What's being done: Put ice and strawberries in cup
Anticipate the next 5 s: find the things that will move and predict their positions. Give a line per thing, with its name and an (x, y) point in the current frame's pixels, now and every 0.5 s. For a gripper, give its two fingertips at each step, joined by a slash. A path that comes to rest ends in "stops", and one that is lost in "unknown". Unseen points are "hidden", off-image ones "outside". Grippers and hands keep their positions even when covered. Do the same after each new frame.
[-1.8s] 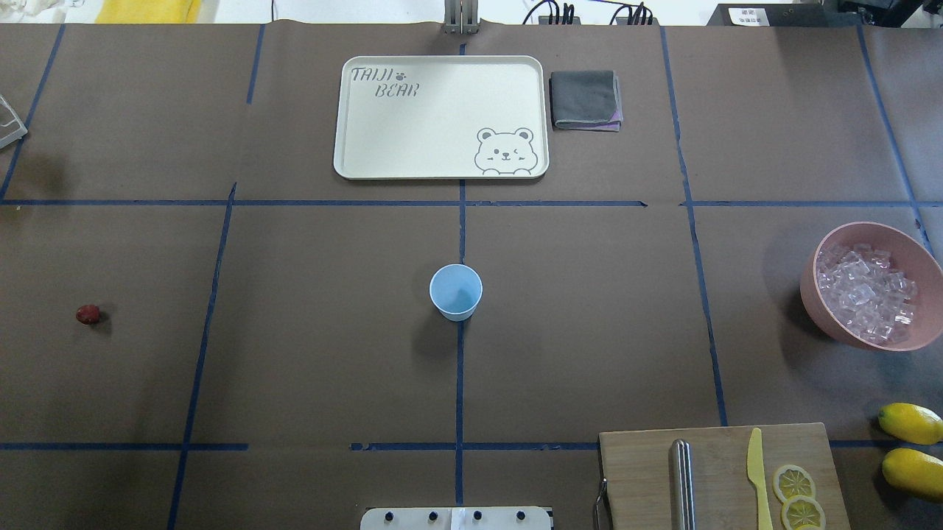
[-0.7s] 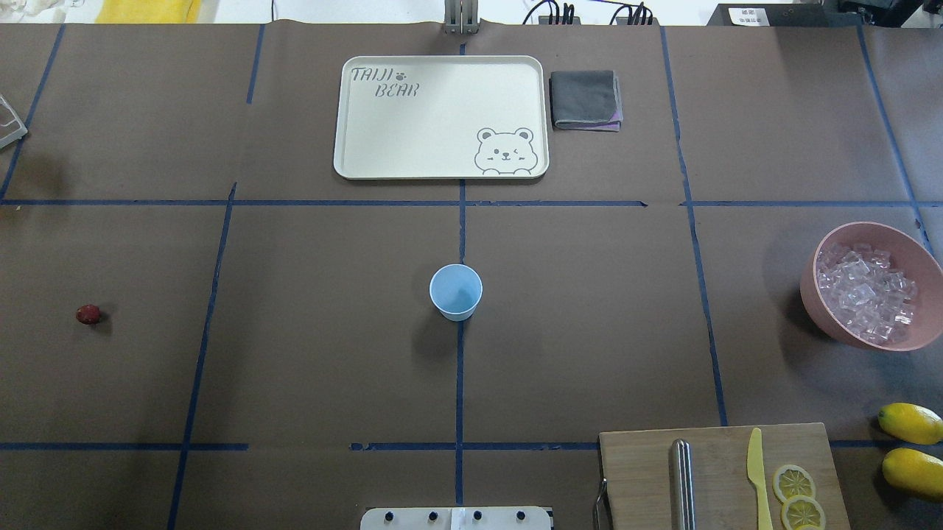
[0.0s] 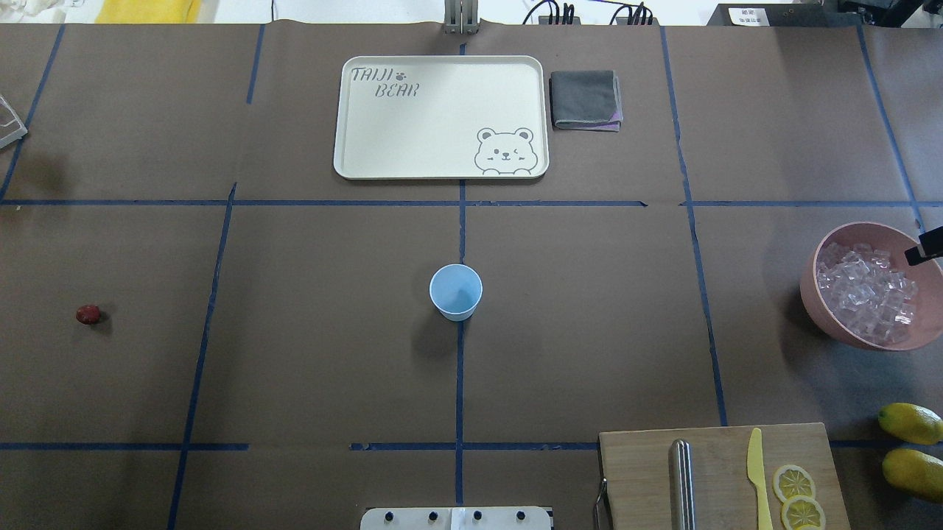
clear ice cube: (853, 296) (853, 296) (853, 296) (853, 296) (853, 296) (853, 296) (853, 296) (853, 296) (853, 296) (854, 293) (849, 275)
right gripper: (909, 264)/(942, 274) (851, 286)/(906, 298) (839, 294)/(894, 305) (838, 298)/(889, 307) (841, 299)/(886, 306) (841, 298)/(884, 305) (841, 297)/(883, 304) (840, 296)/(879, 302) (841, 294)/(869, 299) (844, 293)/(864, 296) (840, 275)/(859, 278)

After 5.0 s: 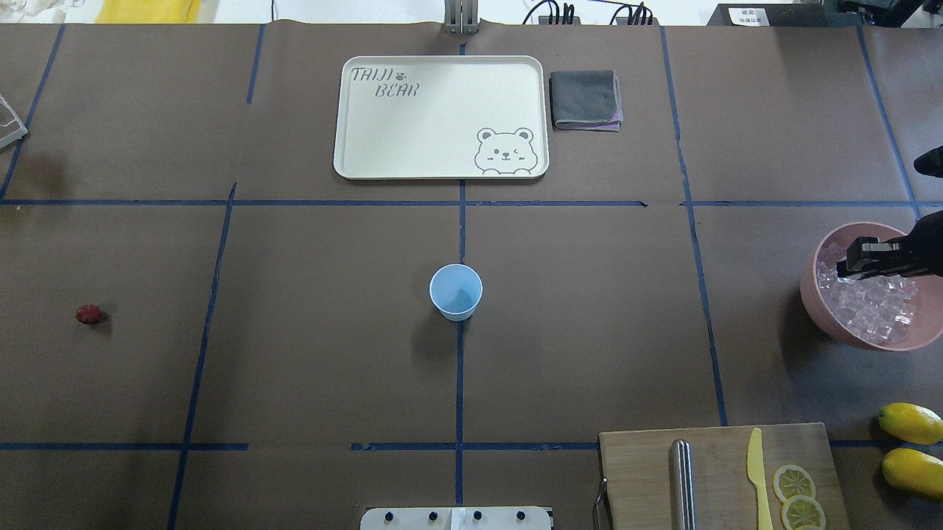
clear ice cube: (849, 275) (666, 262) (528, 258) (470, 270) (457, 287) (459, 301) stops
right gripper: (840, 275)/(859, 278) (656, 257)/(677, 264) (518, 252)/(539, 263) (461, 266)/(480, 276) (440, 276)/(468, 291) (433, 272)/(476, 295) (504, 230)/(550, 257) (661, 219)/(708, 240) (782, 225)/(830, 238) (832, 241)/(866, 246) (837, 248)/(844, 253)

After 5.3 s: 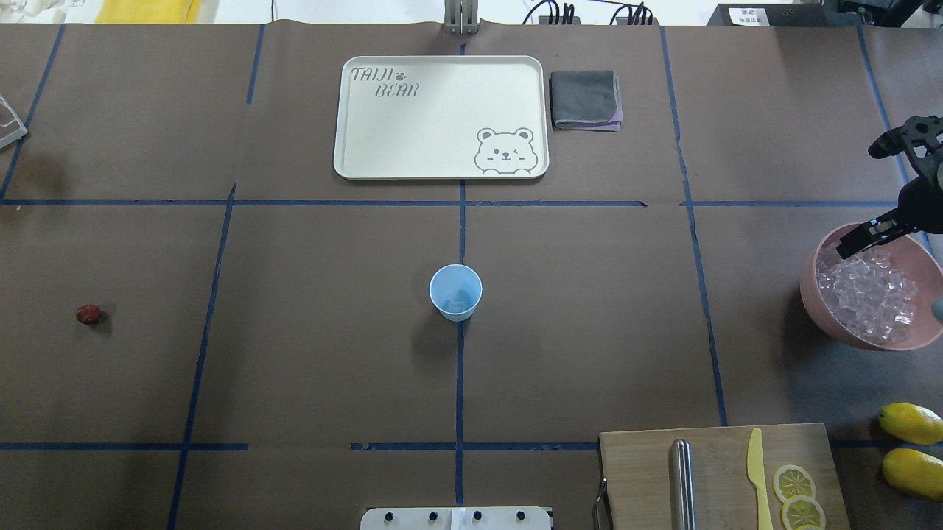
clear ice cube: (841, 275) (841, 275) (841, 275) (841, 275) (841, 274) (837, 262) (808, 246) (647, 230) (506, 256) (459, 275) (451, 290)
right gripper: (840, 253)/(847, 258) (833, 260)/(841, 266) (831, 266)/(840, 272) (833, 270)/(841, 276) (835, 271)/(843, 277) (832, 259)/(839, 265) (803, 243)/(813, 249) (637, 227)/(657, 234) (494, 252)/(515, 262) (450, 271)/(469, 281) (442, 284)/(461, 294)

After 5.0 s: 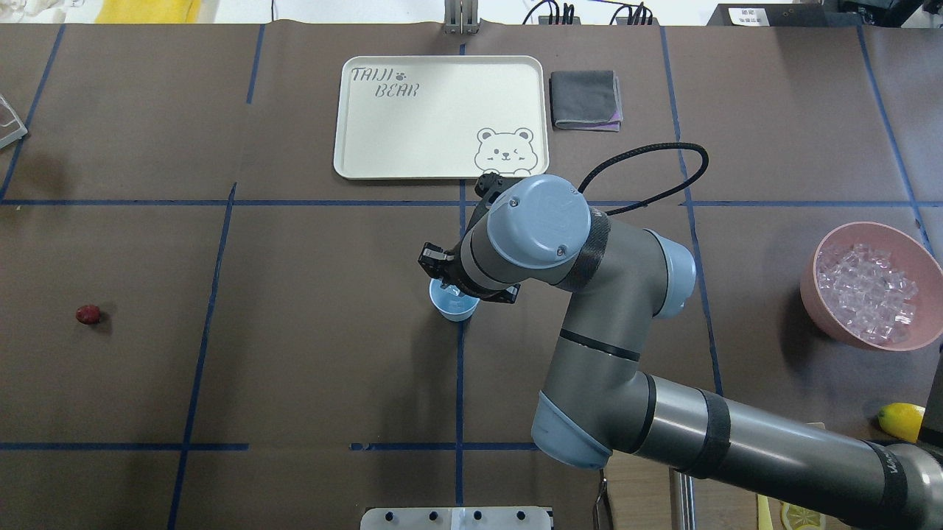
right gripper: (442, 284)/(461, 294) (435, 282)/(472, 298) (469, 252)/(511, 272) (569, 216)/(611, 238) (677, 208)/(723, 231) (773, 208)/(823, 236) (822, 219)/(870, 248) (855, 236)/(902, 265) (867, 246)/(913, 275) (870, 251)/(917, 281) (869, 253)/(917, 283)

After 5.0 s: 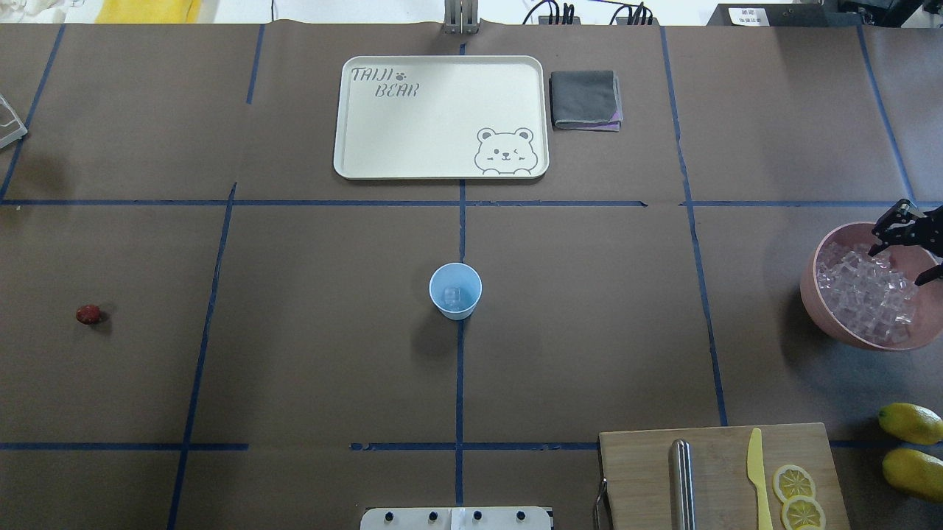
clear ice cube: (891, 286) (891, 286) (891, 286) (891, 286) (891, 285) (887, 281) (852, 246) (756, 235) (535, 273) (462, 298) (453, 300)
right gripper: (869, 253)/(917, 283) (876, 267)/(922, 297) (869, 273)/(913, 302) (869, 275)/(908, 300) (874, 278)/(901, 295) (877, 275)/(894, 287) (842, 240)/(859, 253) (746, 229)/(763, 243) (526, 267)/(541, 282) (453, 292)/(470, 306) (444, 293)/(461, 307)

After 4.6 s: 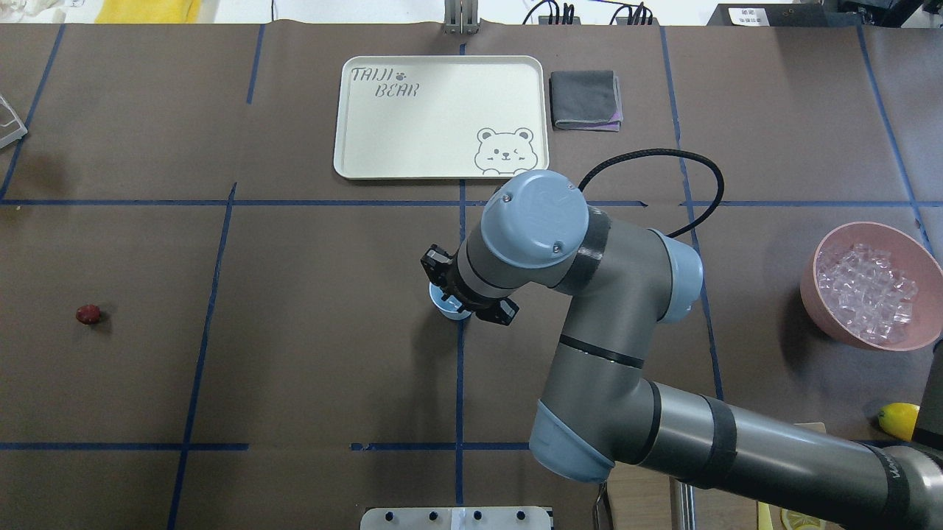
right gripper: (442, 296)/(460, 311) (444, 292)/(461, 306) (442, 287)/(467, 305) (438, 272)/(478, 302) (515, 247)/(568, 279) (717, 216)/(785, 236) (822, 209)/(895, 222) (851, 209)/(924, 221) stops
left gripper: outside outside outside outside outside outside (81, 280)/(84, 269) (101, 287)/(104, 277) (109, 296)/(112, 286) (107, 307)/(109, 296) (103, 319)/(106, 307)

